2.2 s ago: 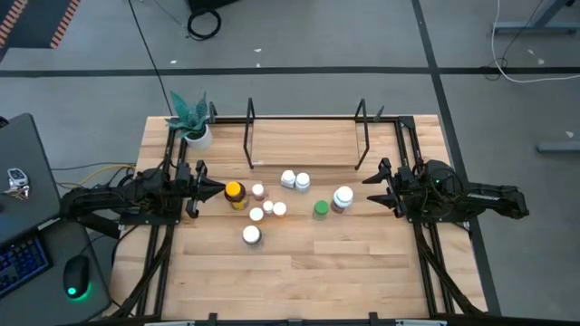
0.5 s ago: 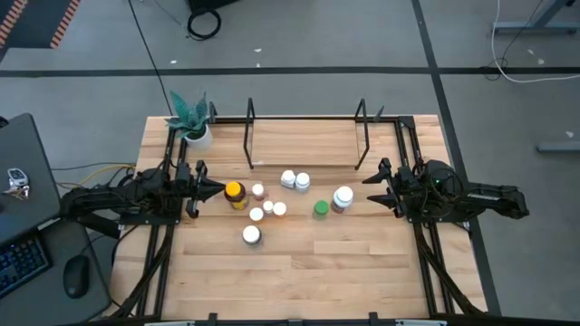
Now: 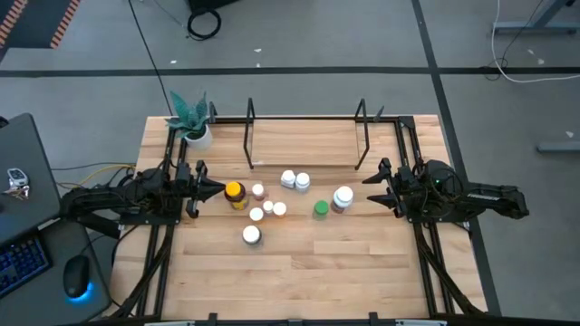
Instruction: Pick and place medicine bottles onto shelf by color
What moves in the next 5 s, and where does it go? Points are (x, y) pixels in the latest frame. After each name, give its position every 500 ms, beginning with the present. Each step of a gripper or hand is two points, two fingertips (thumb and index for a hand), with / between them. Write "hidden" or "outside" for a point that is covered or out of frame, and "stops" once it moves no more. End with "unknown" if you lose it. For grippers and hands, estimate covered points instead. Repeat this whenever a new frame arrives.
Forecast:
robot's left gripper: (225, 186)/(225, 187) (225, 186)/(225, 188) (225, 186)/(225, 187) (225, 186)/(225, 187) (223, 181)/(223, 182) (220, 175)/(220, 176) (221, 172)/(221, 173) (228, 179)/(228, 182) (225, 178)/(226, 187) (219, 180)/(221, 189) (217, 178)/(220, 193)

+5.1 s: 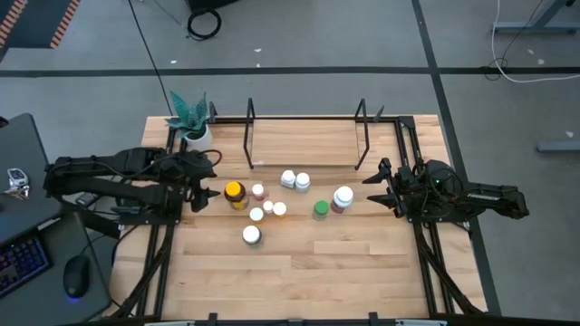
brown bottle with yellow cap: (237, 195) (237, 195) (237, 195) (237, 195) (237, 195) (237, 195) (236, 195) (235, 195) (235, 192) (241, 183) (247, 174)
robot's left gripper: (217, 177)/(221, 193) (217, 176)/(221, 193) (219, 177)/(223, 194) (226, 181)/(231, 200) (233, 183)/(238, 201) (235, 184)/(240, 201) (234, 185)/(238, 200) (234, 185)/(237, 196) (233, 183)/(235, 194) (234, 175)/(236, 186) (247, 160)/(249, 173)

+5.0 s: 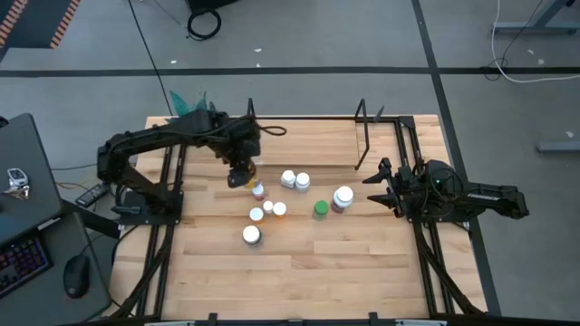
brown bottle with yellow cap: (247, 174) (255, 157) (263, 141) (270, 124) (268, 126) (267, 125) (266, 120) stops
human hand: outside outside outside (230, 321)/(240, 298) (231, 320)/(240, 292) (234, 317)/(241, 286) (237, 314)/(246, 276) (244, 324)/(251, 313) outside outside outside
robot's left gripper: (247, 160)/(249, 173) (271, 144)/(271, 156) (274, 121)/(276, 132) (270, 114)/(273, 125) (270, 113)/(272, 126) (267, 106)/(269, 122) (272, 97)/(274, 113) (283, 110)/(283, 127) (268, 169)/(266, 184) (245, 196)/(246, 207) (234, 205)/(235, 217)

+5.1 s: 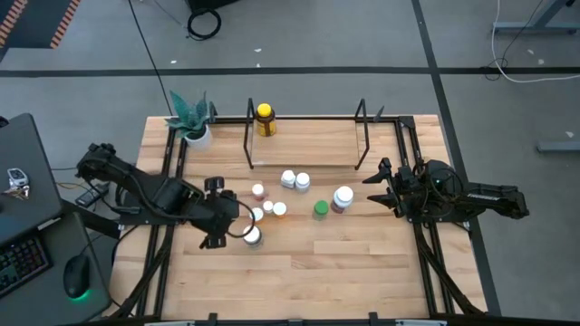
robot's left gripper: (233, 208)/(234, 220) (233, 215)/(233, 231) (233, 218)/(233, 231) (228, 211)/(229, 228) (220, 210)/(221, 227) (212, 207)/(216, 223) (223, 212)/(227, 233) (243, 222)/(244, 243) (249, 228)/(249, 248) (255, 228)/(255, 249) (256, 228)/(256, 245)

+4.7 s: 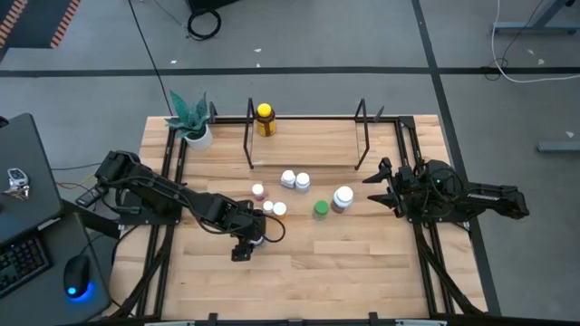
grey bottle with white cap: (256, 239) (259, 237) (262, 231) (264, 231) (265, 230) (268, 232) (269, 231) (270, 225) (278, 206) (279, 164) (282, 142)
robot's left gripper: (256, 228)/(255, 247) (256, 227)/(255, 245) (259, 218)/(258, 235) (260, 214)/(260, 228) (265, 215)/(264, 238) (267, 222)/(265, 244) (270, 225)/(268, 242) (271, 220)/(269, 237) (281, 196)/(279, 215) (280, 150)/(280, 167) (285, 131)/(286, 147)

